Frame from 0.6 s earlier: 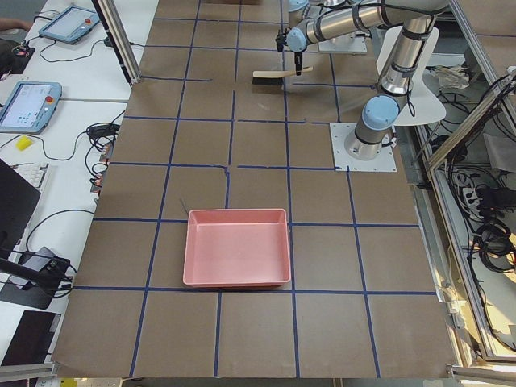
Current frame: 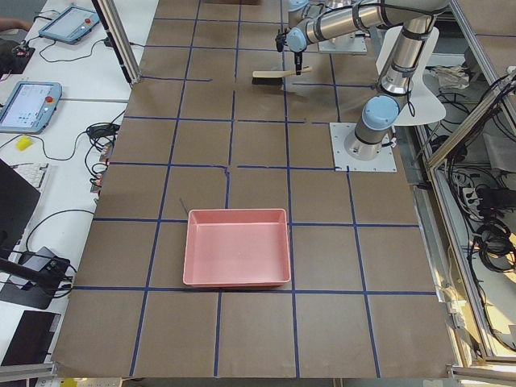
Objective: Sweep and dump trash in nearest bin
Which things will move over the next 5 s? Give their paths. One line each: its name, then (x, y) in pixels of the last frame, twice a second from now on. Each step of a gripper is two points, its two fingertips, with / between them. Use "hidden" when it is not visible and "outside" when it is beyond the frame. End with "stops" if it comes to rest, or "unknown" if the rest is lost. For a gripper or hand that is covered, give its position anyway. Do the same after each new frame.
cream dustpan: hidden hidden (207, 8) (200, 23) (194, 37) (195, 52) (197, 64) (201, 71) (203, 74) stops
robot's left gripper: (298, 75)/(298, 73) (298, 76)/(298, 72) (296, 76)/(296, 64) (290, 66)/(290, 53) (277, 66)/(280, 52) (261, 76)/(265, 62) (254, 79)/(258, 64) (253, 72)/(257, 59) (255, 71)/(261, 58) (263, 72)/(269, 60) (262, 79)/(266, 65)
robot's right gripper: outside outside outside (226, 10)/(224, 7) (223, 31)/(222, 27) (224, 46)/(224, 43) (229, 64)/(228, 60) (231, 68)/(231, 64) (232, 69)/(232, 65) stops

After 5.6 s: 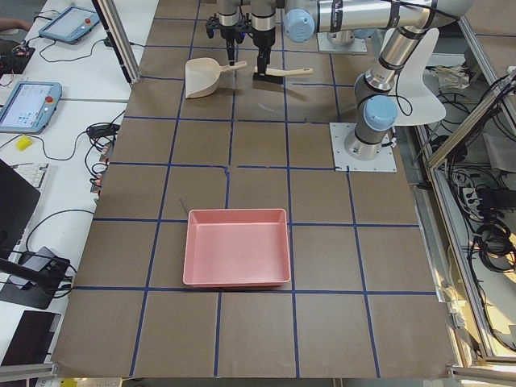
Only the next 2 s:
robot's right gripper: (234, 67)/(233, 55) (240, 32)/(239, 21) outside outside outside

